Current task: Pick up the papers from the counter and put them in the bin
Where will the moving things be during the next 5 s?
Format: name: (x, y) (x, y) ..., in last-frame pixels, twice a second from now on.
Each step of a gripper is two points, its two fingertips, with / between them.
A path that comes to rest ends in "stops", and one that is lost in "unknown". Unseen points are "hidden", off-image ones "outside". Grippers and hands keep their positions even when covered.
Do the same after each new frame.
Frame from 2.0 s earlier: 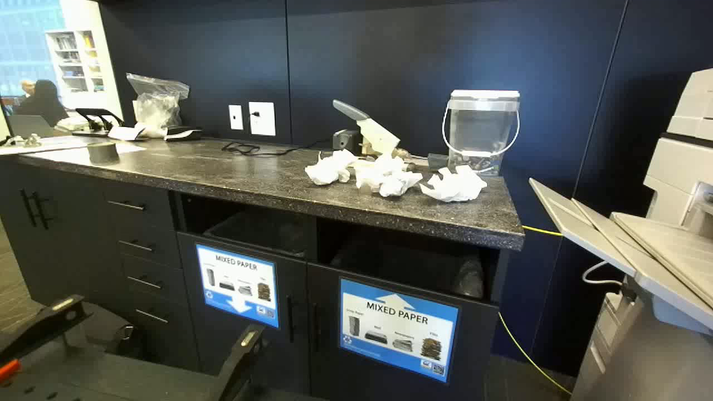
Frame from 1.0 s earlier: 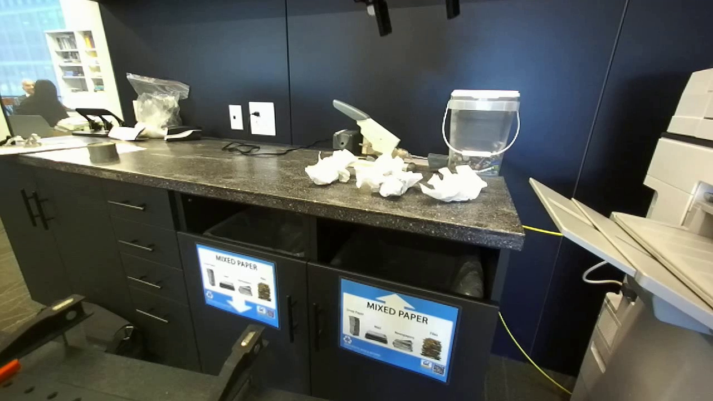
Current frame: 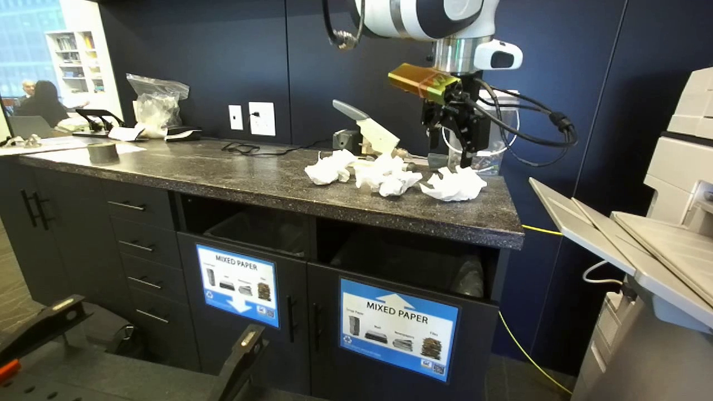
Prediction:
crumpled white paper: (451, 187) (451, 187) (451, 187) (451, 187) (448, 187) (445, 188) (447, 190) (445, 193) (444, 195) (428, 202) (403, 211)
gripper: (466, 166)/(435, 149) (471, 175)/(444, 159) (464, 183)/(437, 166) (461, 188)/(435, 172) (470, 198)/(443, 184) (469, 201)/(446, 190) (460, 198)/(452, 194) (457, 197)/(452, 195) (454, 197)/(447, 196) (449, 201)/(442, 200) (428, 208)/(420, 206)

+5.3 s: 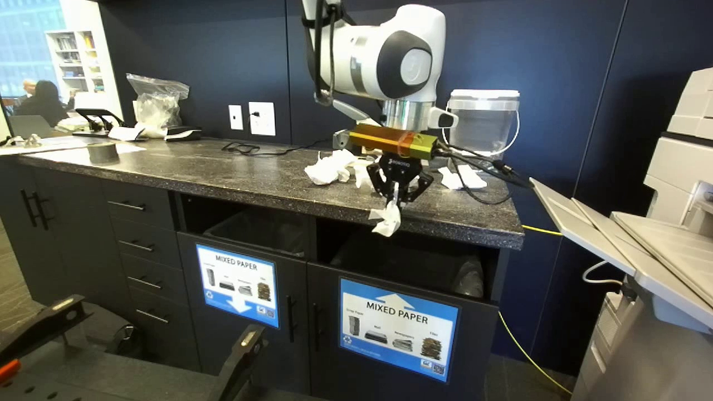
crumpled white paper: (387, 217) (333, 253) (331, 285) (355, 281) (378, 278) (385, 278) (384, 272) (383, 267) hidden hidden hidden
gripper: (399, 215)/(392, 213) (346, 244)/(338, 242) (343, 269)/(336, 267) (368, 269)/(362, 267) (390, 267)/(385, 264) (397, 269)/(393, 264) (398, 253)/(394, 249) (396, 253)/(385, 244) (399, 262)/(373, 244) (403, 260)/(372, 251) (382, 262)/(348, 258)

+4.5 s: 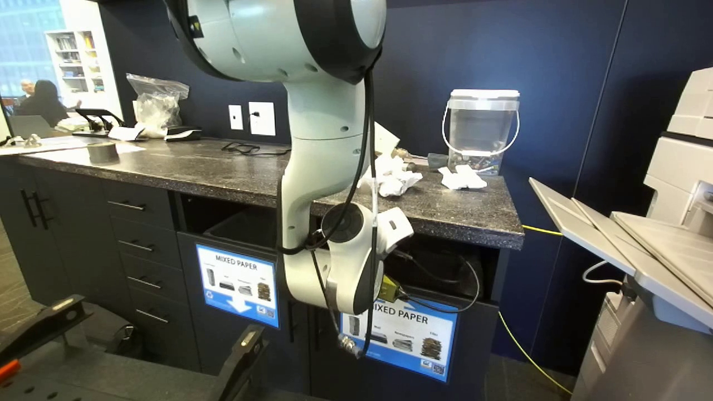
gripper: (403, 259)/(372, 250) (380, 262)/(346, 258) (367, 240)/(329, 239) (374, 168)/(336, 168) (399, 128)/(363, 132) (408, 155)/(373, 156) (421, 177)/(387, 176) (421, 187)/(388, 184) (415, 193)/(395, 191) (406, 193)/(403, 193) (406, 195)/(402, 194)

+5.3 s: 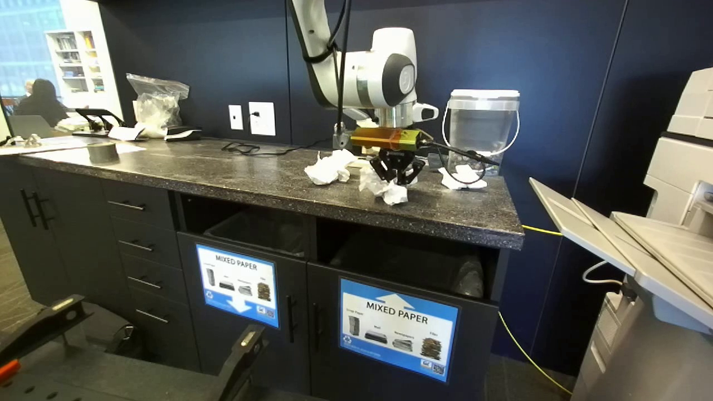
crumpled white paper: (383, 186) (369, 191) (355, 197) (344, 202) (330, 231) (316, 271) (329, 263) (342, 257) (350, 263) (359, 268) (364, 265)
gripper: (401, 196)/(396, 196) (383, 202)/(378, 201) (369, 205)/(364, 204) (366, 206)/(361, 205) (351, 237)/(346, 235) (343, 277)/(338, 276) (352, 268)/(348, 266) (362, 264)/(358, 262) (377, 264)/(373, 262) (385, 266)/(382, 264) (390, 258)/(387, 256)

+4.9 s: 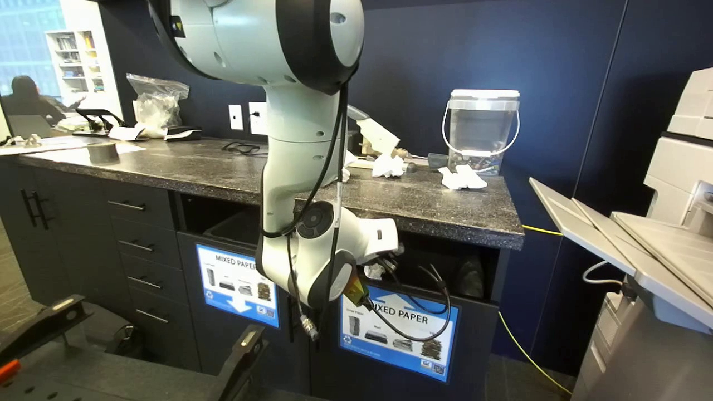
gripper: (389, 261)/(385, 258) (391, 256)/(388, 254) (396, 259)/(380, 247) (398, 258)/(372, 241) (401, 258)/(374, 242) (395, 268)/(366, 253) (391, 268)/(357, 256) (408, 209)/(369, 204) (440, 147)/(402, 145) (456, 155)/(421, 152) (476, 170)/(441, 169)

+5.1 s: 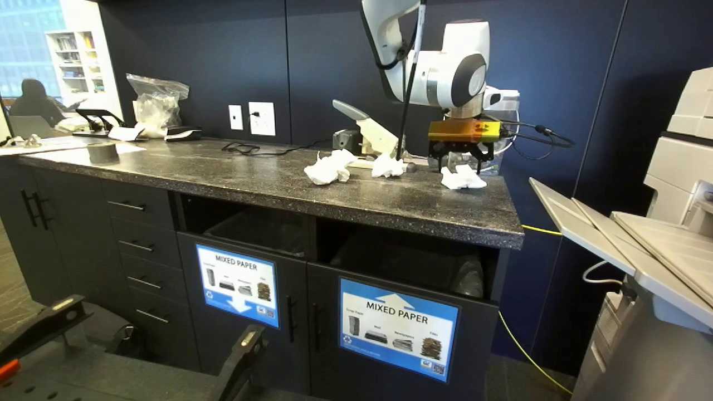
crumpled white paper: (462, 178) (462, 178) (461, 178) (460, 178) (455, 178) (448, 178) (439, 178) (430, 179) (421, 179) (412, 183) (403, 188)
gripper: (478, 172)/(443, 170) (479, 175)/(445, 173) (477, 184)/(443, 182) (475, 185)/(443, 184) (465, 186)/(450, 186) (460, 188)/(453, 188) (451, 187)/(445, 188) (437, 186)/(430, 187) (424, 187)/(418, 187) (413, 189)/(406, 189) (401, 195)/(394, 195)

